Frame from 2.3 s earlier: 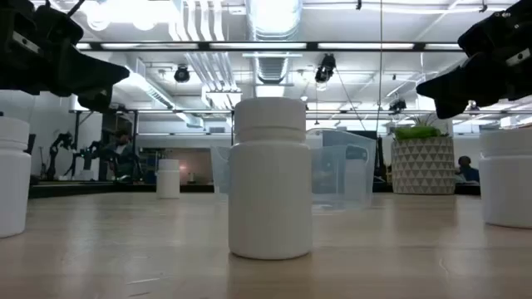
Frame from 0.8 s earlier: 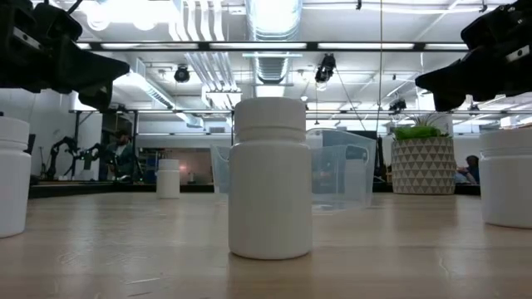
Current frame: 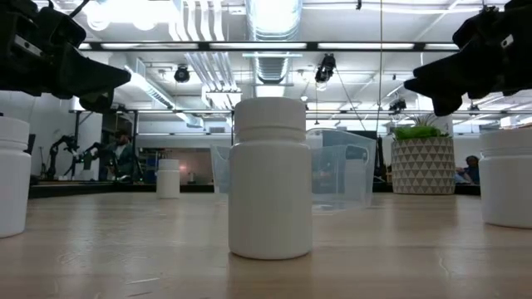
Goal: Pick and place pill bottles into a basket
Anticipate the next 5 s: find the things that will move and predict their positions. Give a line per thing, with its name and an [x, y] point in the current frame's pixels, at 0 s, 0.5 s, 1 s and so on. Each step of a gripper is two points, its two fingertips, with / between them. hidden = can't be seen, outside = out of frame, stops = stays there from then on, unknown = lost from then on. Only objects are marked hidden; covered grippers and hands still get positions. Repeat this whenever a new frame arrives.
robot's left gripper: [127, 83]/[127, 83] [127, 83]/[127, 83] [127, 83]/[127, 83] [127, 83]/[127, 83] [127, 83]/[127, 83] [127, 83]/[127, 83] [127, 83]/[127, 83] [127, 83]/[127, 83] [128, 91]/[128, 91] stops
robot's right gripper: [412, 76]/[404, 85] [403, 49]/[397, 57] [389, 50]/[386, 57] [374, 36]/[371, 42] [369, 46]/[372, 54] [366, 44]/[368, 55] [356, 65]/[357, 70] [360, 101]/[354, 110] [359, 113]/[352, 121] [349, 118]/[346, 124] [349, 139]/[347, 143]

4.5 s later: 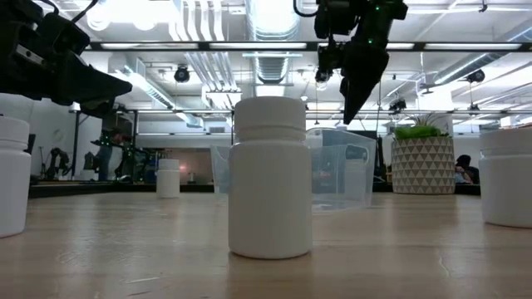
white pill bottle: [355, 179] [355, 179] [355, 179] [355, 179] [355, 179] [355, 179] [355, 179] [355, 179] [348, 160] [323, 115] [320, 96]
robot's right gripper: [349, 118]/[346, 124] [349, 139]/[347, 143] [352, 151]/[348, 156] [357, 156]/[352, 160] [358, 167]/[353, 170] [358, 174]/[353, 176] [360, 179]/[355, 180] [359, 179]/[356, 180] [351, 155]/[350, 157] [326, 112]/[324, 118] [326, 93]/[321, 102]

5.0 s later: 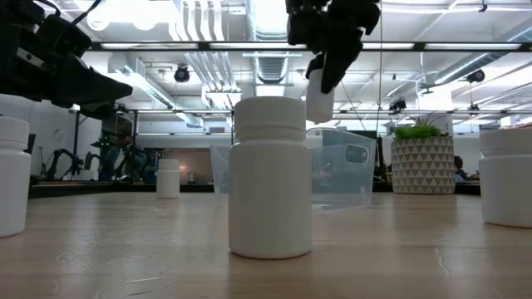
white pill bottle: [320, 96] [322, 90] [327, 103] [317, 107] [308, 111] [300, 103] [293, 87] [277, 77] [269, 88] hidden hidden
robot's right gripper: [326, 93]/[321, 102] [329, 86]/[322, 96] [335, 100]/[327, 110] [327, 100]/[319, 109] [310, 106]/[305, 113] [304, 104]/[301, 111] [297, 81]/[295, 89] [279, 68]/[279, 77] [274, 85]/[273, 94] [275, 110]/[273, 118] [274, 136]/[273, 142]

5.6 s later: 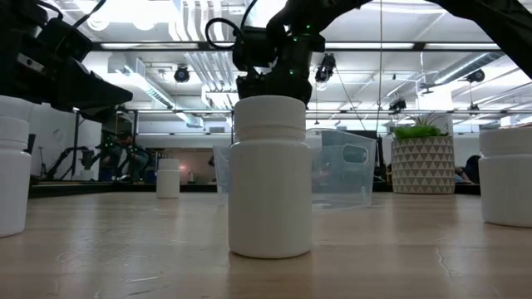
robot's right gripper: [275, 155]/[274, 158] [276, 161]/[275, 164] [276, 164]/[275, 165] [276, 170]/[276, 172] [277, 171]/[277, 173] [278, 171]/[277, 173] [282, 175]/[281, 176] [284, 178]/[283, 179] [287, 180]/[286, 181] [282, 159]/[282, 162] [273, 101]/[272, 109]

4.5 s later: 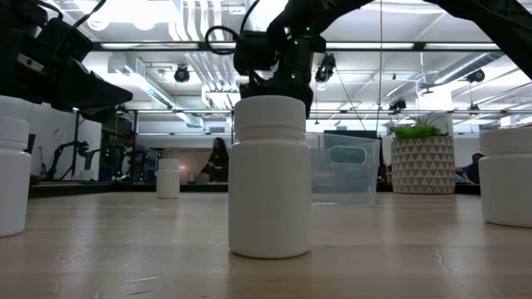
robot's right gripper: [282, 159]/[282, 162] [273, 101]/[272, 109] [295, 109]/[295, 116] [286, 124]/[287, 128] [280, 134]/[281, 135] [284, 141]/[287, 142] [281, 148]/[282, 151] [281, 157]/[282, 159] [274, 155]/[275, 157] [272, 155]/[273, 157] [273, 163]/[274, 164]

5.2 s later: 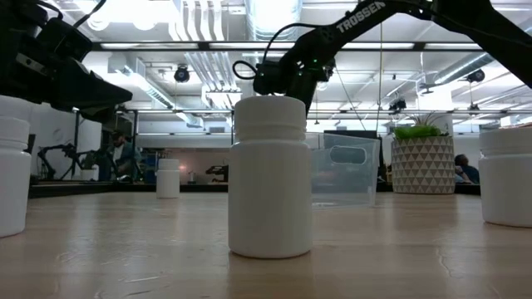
white pill bottle: hidden hidden hidden [293, 104] [301, 97] [319, 110] [326, 116] [322, 119] [318, 121] [318, 150] [319, 161]
white pill bottle: hidden hidden hidden [293, 104] [301, 97] [319, 110] [326, 116] [322, 119] [318, 121] [318, 150] [319, 161]
robot's right gripper: [276, 167]/[277, 168] [277, 168]/[278, 168] [285, 122]/[286, 125] [293, 88]/[292, 95] [300, 77]/[298, 85] [319, 104]/[316, 108] [324, 88]/[322, 94] [328, 116]/[325, 121] [322, 106]/[319, 112] [319, 134]/[317, 138] [320, 146]/[317, 149]

